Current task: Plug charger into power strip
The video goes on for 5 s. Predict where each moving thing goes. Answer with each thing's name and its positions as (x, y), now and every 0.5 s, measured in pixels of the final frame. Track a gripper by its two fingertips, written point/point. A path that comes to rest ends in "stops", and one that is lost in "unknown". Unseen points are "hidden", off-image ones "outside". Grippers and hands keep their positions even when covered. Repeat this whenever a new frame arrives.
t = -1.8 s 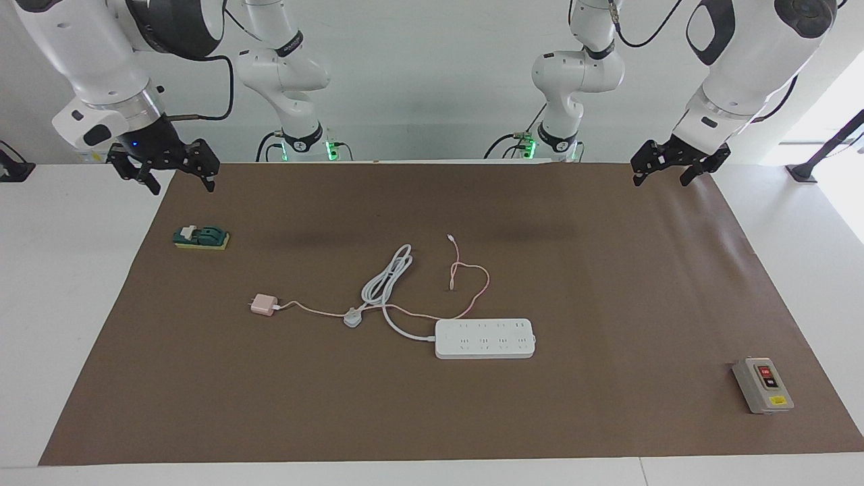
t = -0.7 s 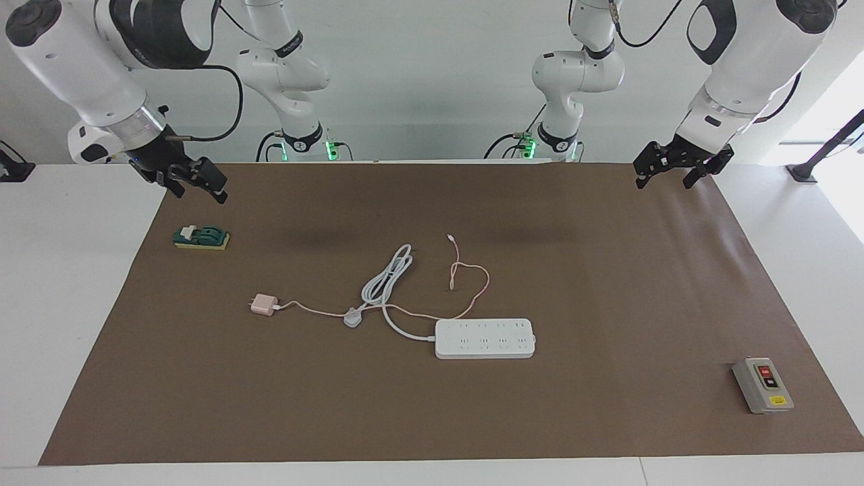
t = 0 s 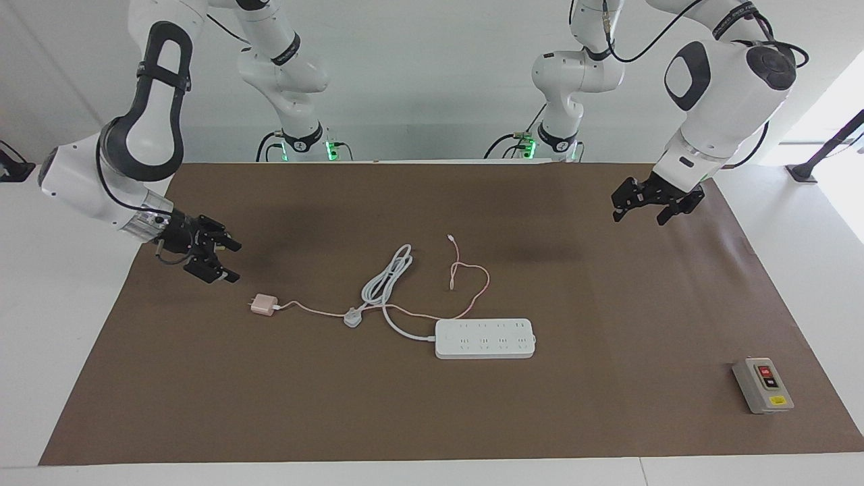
pink charger with cable: (263, 305) (263, 305) (263, 305) (264, 304) (265, 301) (267, 297) (277, 302) (324, 286) (378, 268) (414, 265) (433, 263)
robot's left gripper: (618, 218)/(659, 221) (625, 222)/(663, 232) (573, 212)/(587, 229) (497, 211)/(488, 230) (452, 224)/(443, 246) (444, 242)/(444, 264) (442, 236)/(441, 258) stops
robot's right gripper: (239, 250)/(237, 278) (256, 266)/(248, 297) (265, 273)/(257, 304) (265, 286)/(256, 316) (272, 294)/(267, 311) (272, 294)/(268, 310) (280, 298)/(276, 315) (314, 281)/(312, 299) (376, 264)/(380, 282) (415, 258)/(419, 276) (435, 258)/(438, 276)

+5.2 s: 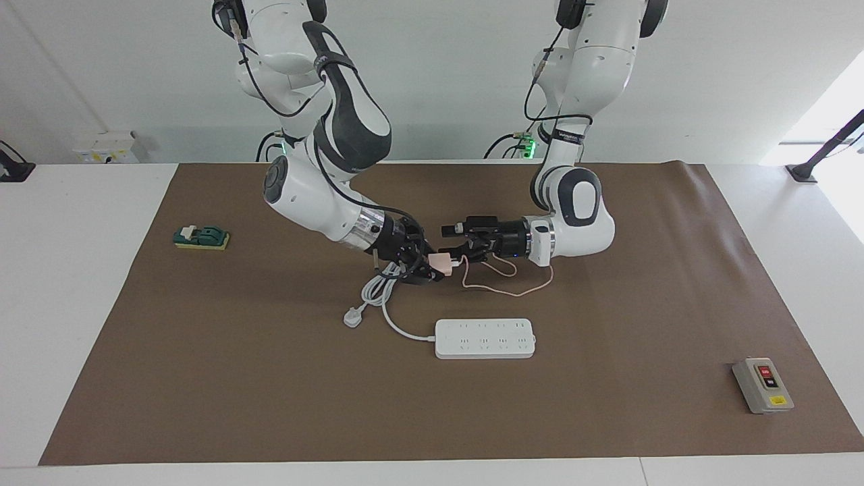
robot's left gripper: (445, 233)/(441, 254) (446, 234)/(442, 255) (488, 236)/(481, 257) (530, 241)/(520, 263) (514, 253)/(507, 275) (476, 254)/(472, 276) (468, 250)/(465, 272) stops

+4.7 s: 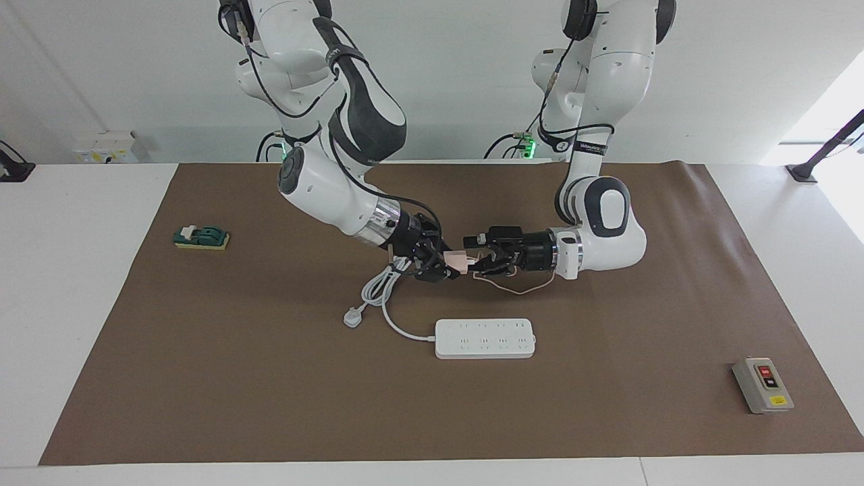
pink charger with cable: (456, 261) (456, 261) (456, 261) (460, 266) (503, 279) (575, 257) (615, 237) (621, 242) (610, 253) (566, 278) (538, 300)
robot's left gripper: (467, 244)/(463, 267) (466, 244)/(463, 267) (459, 254)/(458, 262) (459, 256)/(458, 264) (503, 274)/(504, 280) (579, 244)/(585, 245) (615, 228)/(624, 227) (616, 233)/(627, 231) (604, 249)/(612, 242) (557, 268)/(558, 257) (539, 310)/(537, 297)
robot's right gripper: (452, 255)/(456, 274) (452, 255)/(456, 274) (452, 255)/(456, 274) (449, 251)/(454, 279) (447, 247)/(452, 283) (409, 265)/(408, 303) (337, 254)/(342, 288) (281, 239)/(306, 261) (231, 236)/(270, 244) (187, 218)/(236, 216) (168, 187)/(218, 185)

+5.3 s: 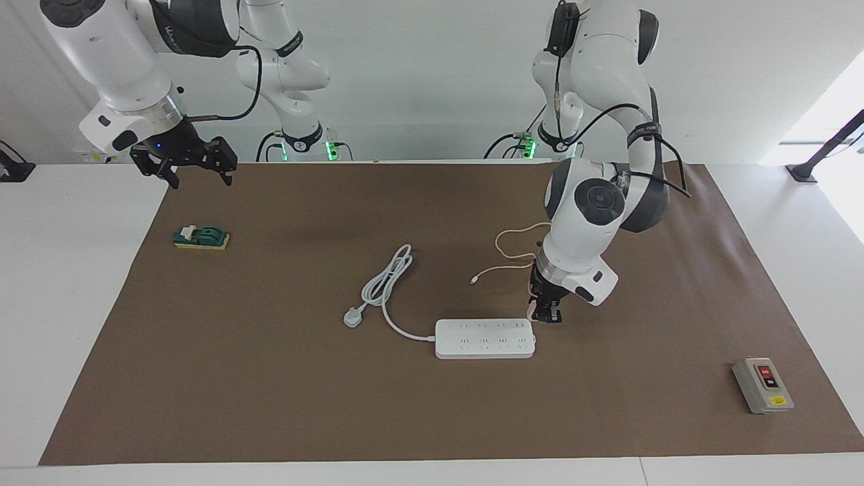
pink charger with cable: (537, 311) (528, 322) stops
robot's left gripper: (537, 316)/(535, 304) (527, 326)/(524, 313) (526, 327)/(523, 314) (525, 327)/(523, 314) (522, 326)/(520, 313) (523, 327)/(520, 314) (523, 327)/(520, 315) (520, 326)/(518, 313) (519, 326)/(517, 314) (519, 327)/(517, 314) (540, 329)/(535, 302)

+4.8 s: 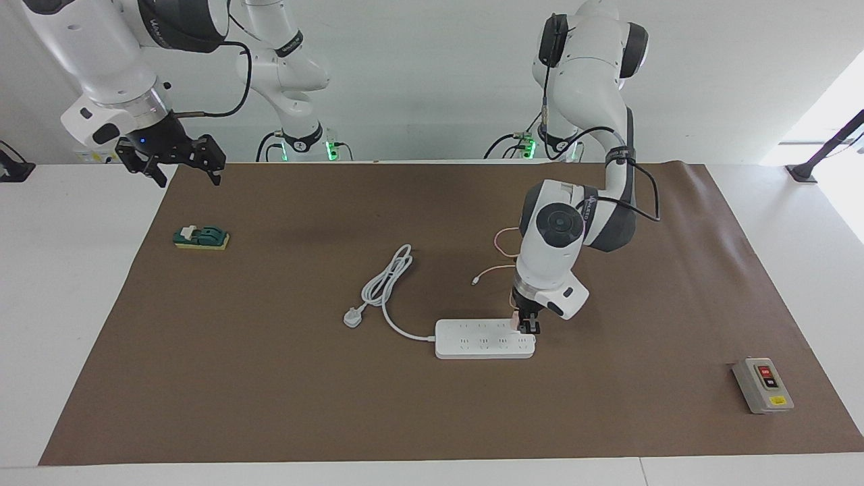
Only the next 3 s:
robot's left gripper: (523, 328)/(521, 312) (567, 319)/(556, 282) (638, 288)/(639, 252) (684, 249)/(711, 227) (697, 199)/(733, 187) (659, 196)/(700, 189) (649, 190)/(693, 190)

